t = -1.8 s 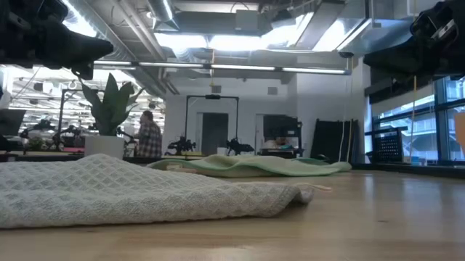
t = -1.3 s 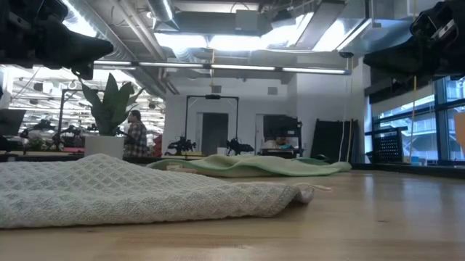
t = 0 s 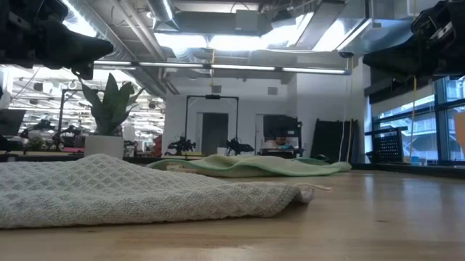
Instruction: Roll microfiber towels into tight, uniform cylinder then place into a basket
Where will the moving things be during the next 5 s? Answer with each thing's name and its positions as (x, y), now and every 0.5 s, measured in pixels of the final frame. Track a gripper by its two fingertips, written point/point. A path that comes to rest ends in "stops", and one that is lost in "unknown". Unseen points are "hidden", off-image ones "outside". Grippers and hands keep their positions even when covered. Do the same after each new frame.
robot's left gripper: (111, 48)/(109, 47) outside outside outside (159, 9)/(159, 7) (166, 33)/(166, 33) (157, 66)/(157, 63) (155, 120)/(154, 119) (156, 155)/(154, 157) (158, 159)/(156, 161) (155, 164)/(154, 167)
robot's right gripper: (364, 57)/(363, 59) (364, 55)/(363, 56) (364, 53)/(363, 54) (370, 10)/(369, 11) outside outside/(369, 0) outside/(369, 1) (370, 4)/(369, 5) stops

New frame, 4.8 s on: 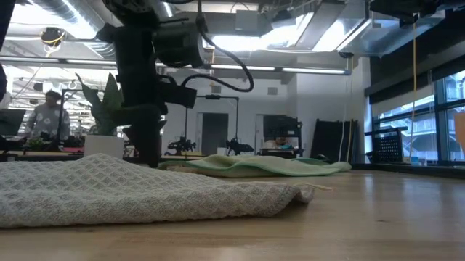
green microfiber towel: (248, 166) (248, 166) (248, 166) (248, 166) (243, 162) (237, 156) (234, 153) stops
robot's left gripper: (155, 165)/(154, 167) (153, 166)/(152, 168) (150, 174)/(148, 177) (146, 174)/(146, 174) (172, 129)/(172, 129) (173, 101)/(173, 101) stops
robot's right gripper: (370, 5)/(369, 5) (370, 4)/(369, 5) (370, 4)/(369, 5) (370, 2)/(369, 3) (367, 7)/(367, 9) (359, 39)/(357, 48) (350, 96)/(353, 102) (331, 138)/(341, 144) (329, 162)/(340, 167) (323, 168)/(333, 174) (323, 157)/(334, 163)

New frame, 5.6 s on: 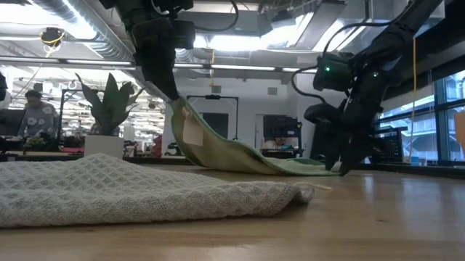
green microfiber towel: (234, 153) (234, 153) (234, 151) (235, 135) (239, 104) (230, 82) (241, 105) (244, 109) (241, 116) (240, 121) (234, 137)
robot's left gripper: (175, 99)/(175, 99) (175, 99)/(175, 99) (176, 100)/(176, 100) (183, 65)/(183, 65) (193, 14)/(193, 14) (186, 6)/(186, 6) (182, 40)/(182, 40) (192, 48)/(192, 48) (182, 42)/(182, 42) (158, 49)/(158, 49) (129, 87)/(129, 87)
robot's right gripper: (328, 172)/(340, 177) (329, 175)/(334, 177) (319, 162)/(319, 162) (295, 98)/(295, 98) (283, 49)/(283, 49) (292, 27)/(292, 27) (298, 41)/(298, 41) (300, 47)/(300, 47) (320, 56)/(320, 56) (346, 81)/(346, 81) (342, 107)/(342, 107)

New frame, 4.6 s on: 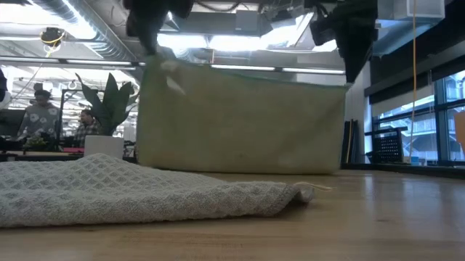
green microfiber towel: (240, 122) (234, 139) (232, 151) (230, 156) (228, 160) (230, 164) stops
robot's left gripper: (149, 56)/(149, 56) (131, 93)/(131, 93) (143, 123)/(143, 123) (151, 122)/(151, 122) (152, 124)/(154, 125) (155, 126)/(159, 127) (158, 127)/(161, 127) stops
robot's right gripper: (350, 84)/(350, 84) (338, 113)/(338, 113) (314, 130)/(314, 130) (311, 128)/(311, 128) (303, 125)/(305, 124) (290, 119)/(291, 120) (294, 139)/(299, 145) (306, 150)/(317, 153) (303, 148)/(315, 153) (301, 164)/(313, 169) (289, 156)/(300, 161)

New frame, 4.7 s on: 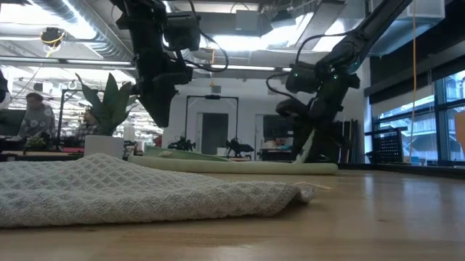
robot's left gripper: (161, 127)/(165, 127) (161, 127)/(165, 127) (161, 127)/(164, 127) (163, 127)/(166, 127) (156, 149)/(159, 149) (141, 168)/(144, 168) (149, 171)/(151, 170) (172, 141)/(173, 139) (142, 165)/(144, 165) (156, 174)/(159, 173) (160, 140)/(162, 136)
robot's right gripper: (292, 157)/(303, 164) (285, 151)/(295, 156) (282, 143)/(292, 147) (270, 121)/(278, 128) (273, 125)/(279, 133) (281, 159)/(288, 163) (286, 164)/(293, 166) (275, 146)/(282, 152) (301, 171)/(307, 173) (289, 165)/(296, 166) (292, 165)/(297, 170)

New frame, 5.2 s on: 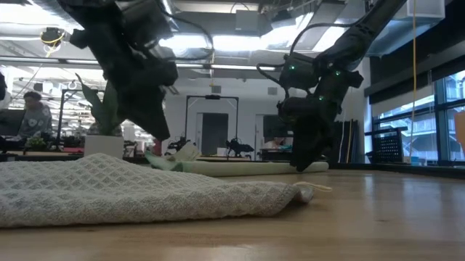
green microfiber towel: (235, 168) (230, 169) (219, 170) stops
robot's left gripper: (164, 142)/(167, 140) (152, 174)/(155, 175) (150, 176)/(152, 174) (172, 140)/(174, 137) (128, 122)/(125, 120) (125, 121)/(122, 119) (119, 120)/(117, 117) stops
robot's right gripper: (291, 165)/(297, 170) (287, 165)/(293, 168) (283, 163)/(289, 164) (269, 131)/(271, 134) (266, 93)/(262, 102) (256, 76)/(252, 86) (253, 109)/(241, 111) (227, 151)/(217, 144) (234, 181)/(223, 171) (229, 179)/(228, 178) (228, 178)/(228, 178)

